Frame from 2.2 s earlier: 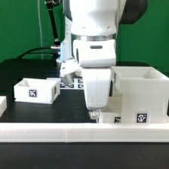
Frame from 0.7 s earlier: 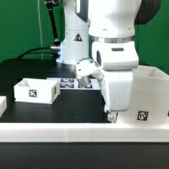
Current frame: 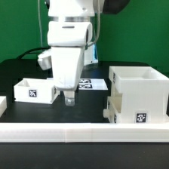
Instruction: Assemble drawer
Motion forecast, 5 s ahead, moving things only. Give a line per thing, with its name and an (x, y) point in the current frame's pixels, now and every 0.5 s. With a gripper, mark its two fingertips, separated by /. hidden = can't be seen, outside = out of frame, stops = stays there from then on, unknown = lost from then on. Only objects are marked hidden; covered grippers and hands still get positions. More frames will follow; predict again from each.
robot gripper: (70, 106)/(72, 94) (60, 96)/(69, 87) (50, 87)/(66, 80) (41, 85)/(63, 80) (32, 84)/(61, 82) (33, 84)/(61, 84) (37, 86)/(64, 86) (40, 83)/(65, 83) (45, 86)/(63, 87) (50, 90)/(61, 90) (55, 93)/(58, 94)

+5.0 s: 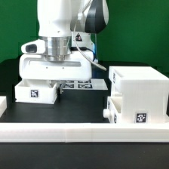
white drawer with knob: (37, 91) (37, 91) (49, 90) (56, 91) (66, 93) (73, 94) (81, 92) (82, 92) (84, 91) (88, 92) (91, 94)
robot gripper: (55, 93)/(58, 94) (55, 93)/(58, 94) (68, 91)/(71, 91) (74, 91)/(77, 91) (77, 92)/(80, 90) (75, 92)/(77, 90) (75, 91)/(76, 89) (75, 90)/(75, 88) (75, 90)/(76, 88) (77, 91)/(77, 88) (79, 93)/(79, 91)

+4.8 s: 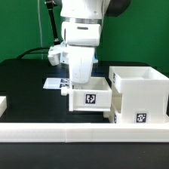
white drawer with knob: (90, 94) (93, 95) (95, 95) (97, 95) (99, 96) (100, 96) (99, 97) (99, 97) (99, 95) (100, 96) (102, 97)
robot gripper: (78, 92)/(78, 90) (81, 93)/(81, 91) (83, 94)/(83, 91) (85, 93)/(85, 91) (87, 95)/(87, 92) (88, 95)/(88, 93) (88, 96)/(88, 93) (88, 96)/(88, 94) (89, 94)/(89, 92) (89, 94)/(90, 92) (91, 96)/(91, 94)

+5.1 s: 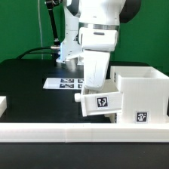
white drawer cabinet: (140, 95) (140, 95) (140, 96) (140, 96) (140, 96) (135, 93) (134, 92) (139, 93) (139, 95) (140, 96) (140, 96)
white drawer with knob: (134, 113) (134, 113) (134, 114) (134, 114) (134, 114) (129, 110) (129, 109) (133, 111) (133, 112) (134, 113) (134, 114)
white drawer with knob: (102, 98) (102, 98) (103, 98) (103, 98) (104, 98) (98, 94) (98, 94) (102, 95) (103, 96) (103, 97) (103, 97)
robot gripper: (92, 97)/(92, 95) (92, 97)/(92, 95) (92, 97)/(92, 95) (93, 97)/(93, 95) (93, 97)/(93, 95) (88, 92)/(88, 90) (88, 92)/(88, 90) (90, 91)/(90, 89) (78, 84)/(80, 80) (67, 77)/(70, 72) (59, 94)/(63, 85)

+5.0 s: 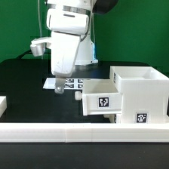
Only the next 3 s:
white drawer with knob: (103, 97) (106, 97) (123, 97) (127, 97) (131, 96) (132, 96) (130, 97)
robot gripper: (59, 94)/(63, 85) (79, 103)/(80, 92) (97, 98)/(93, 88) (99, 101)/(95, 90) (103, 101)/(98, 88) (104, 99)/(99, 84) (94, 97)/(91, 84)

